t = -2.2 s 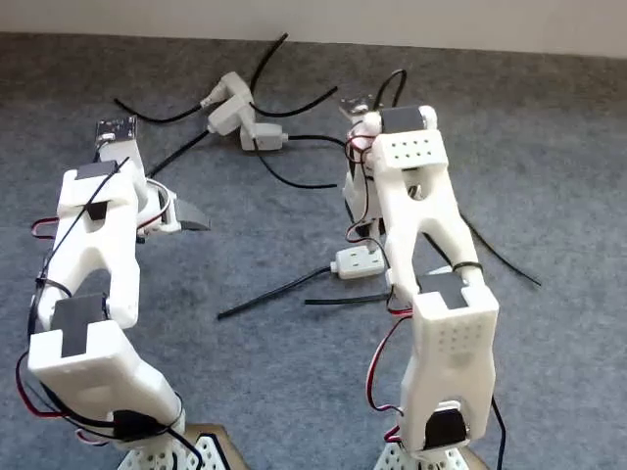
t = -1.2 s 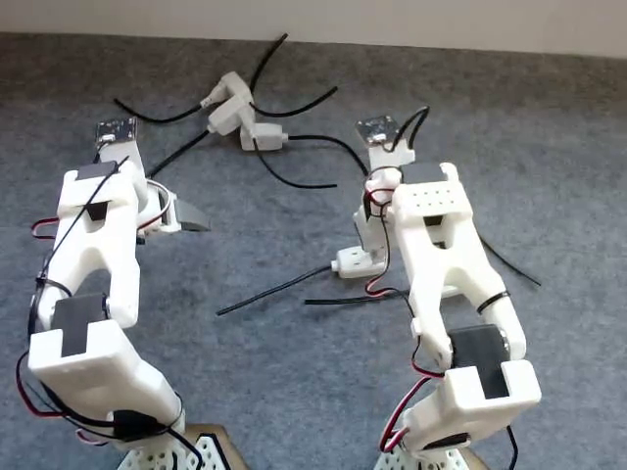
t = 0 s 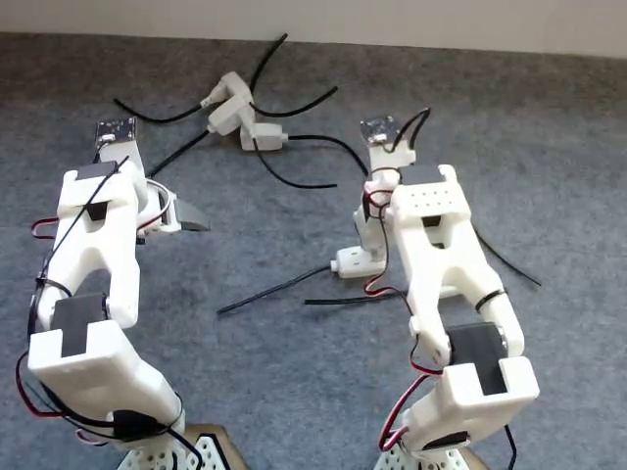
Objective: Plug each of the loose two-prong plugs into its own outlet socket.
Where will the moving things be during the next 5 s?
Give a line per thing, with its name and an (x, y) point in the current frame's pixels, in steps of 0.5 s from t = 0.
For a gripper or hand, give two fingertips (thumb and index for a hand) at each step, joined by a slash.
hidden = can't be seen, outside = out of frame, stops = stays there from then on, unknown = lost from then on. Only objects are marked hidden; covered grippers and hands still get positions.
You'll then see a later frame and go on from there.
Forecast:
white socket with plug inserted: (362, 262) (360, 263) (360, 266) (368, 268) (382, 248) (396, 228) (416, 115) (407, 117) stops
right gripper: (398, 257)/(376, 260) (393, 258)/(372, 263) (389, 258)/(370, 265) (391, 253)/(373, 265) (400, 241)/(382, 254) (410, 229)/(391, 242) (431, 120)/(409, 134) (438, 112)/(401, 134) (483, 148)/(440, 151) (534, 188)/(487, 168) (522, 249)/(474, 224)
human hand: outside outside outside outside outside outside (413, 466)/(443, 421) (375, 441)/(456, 397) outside outside outside

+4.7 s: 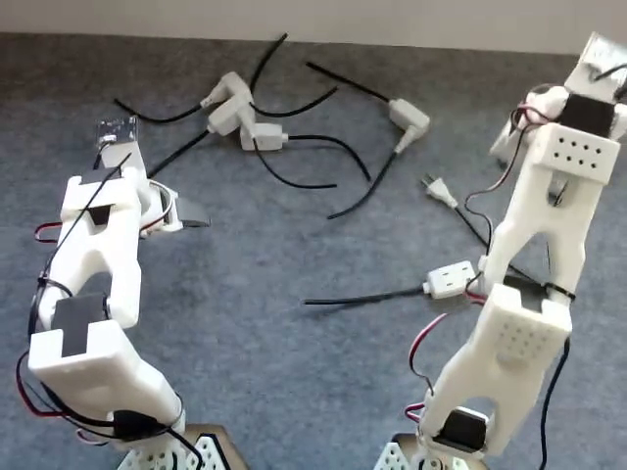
empty white socket with black cord: (450, 280) (450, 280) (446, 278) (396, 276) (335, 273) stops
white two-prong plug with black cord: (443, 194) (443, 194) (443, 194) (443, 194) (443, 194) (443, 194) (443, 194) (443, 194) (438, 187) (433, 178) (427, 169)
right gripper: (551, 201)/(503, 173) (508, 273)/(460, 249) (471, 286)/(441, 263) (412, 275)/(388, 272) (347, 261)/(323, 284) (374, 230)/(337, 251) (416, 207)/(371, 216) (482, 198)/(437, 179) (481, 188)/(444, 173) (463, 178)/(436, 176) (445, 168)/(428, 179)

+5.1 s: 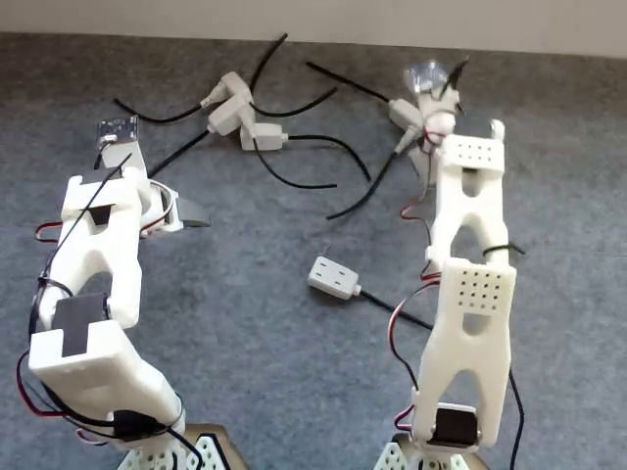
white two-prong plug with black cord: (426, 167) (432, 167) (491, 165) (585, 190) hidden hidden hidden (538, 265) (507, 281) (485, 291) (479, 293)
right gripper: (442, 166)/(426, 179) (446, 164)/(430, 178) (504, 165)/(487, 178) (597, 191)/(579, 201) outside outside outside (549, 272)/(527, 272) (522, 285)/(499, 285) (502, 292)/(479, 294) (495, 296)/(474, 300)

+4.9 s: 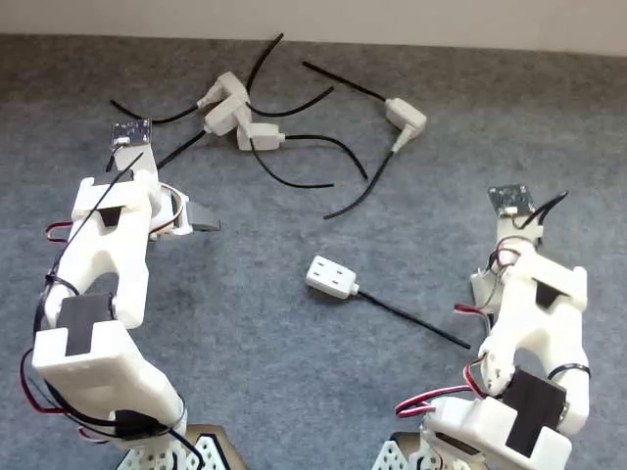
white two-prong plug with black cord: (482, 291) (468, 302) (438, 284) (443, 281) (455, 289) (458, 290) (458, 290) (454, 289) (453, 289) (453, 289) (458, 294)
right gripper: (498, 294)/(477, 298) (485, 304)/(463, 309) (455, 286)/(434, 294) (460, 284)/(439, 292) (482, 289)/(462, 296) (477, 293)/(457, 301) (474, 294)/(455, 302) (481, 295)/(461, 302) (502, 284)/(478, 286) (490, 274)/(455, 272) (480, 296)/(438, 299)

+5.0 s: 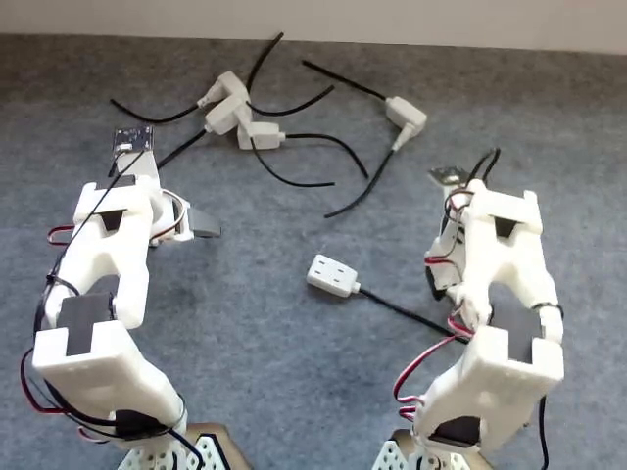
white two-prong plug with black cord: (458, 294) (475, 294) (511, 291) (511, 291) hidden (497, 277) (497, 277) (497, 277) (497, 277) (499, 277) (505, 276)
right gripper: (480, 296)/(438, 299) (500, 294)/(457, 291) (542, 297)/(502, 288) (536, 290)/(492, 281) (507, 292)/(462, 289) (484, 274)/(435, 276) (498, 258)/(448, 258) (510, 271)/(459, 270) (521, 284)/(471, 282) (529, 277)/(480, 268) (540, 282)/(492, 276)

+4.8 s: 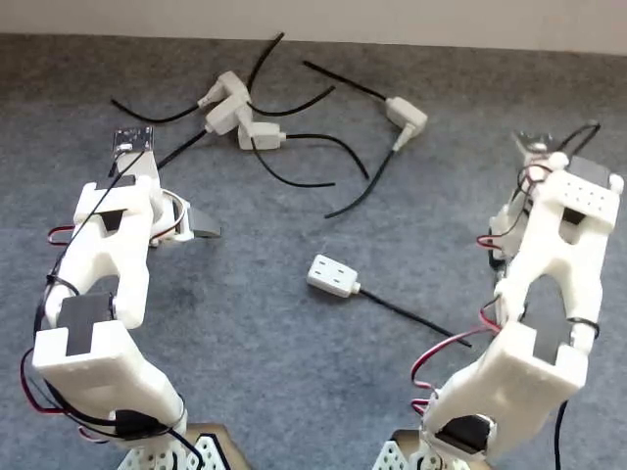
white two-prong plug with black cord: (503, 277) (508, 275) (491, 272) (470, 274) hidden hidden hidden (504, 275) stops
right gripper: (542, 280)/(495, 268) (538, 285)/(489, 287) (502, 277)/(451, 286) (476, 279)/(427, 290) (486, 280)/(437, 288) (501, 279)/(452, 284) (507, 276)/(460, 282) (500, 274)/(453, 280) (502, 262)/(457, 266) (519, 268)/(477, 269) (526, 272)/(482, 277)

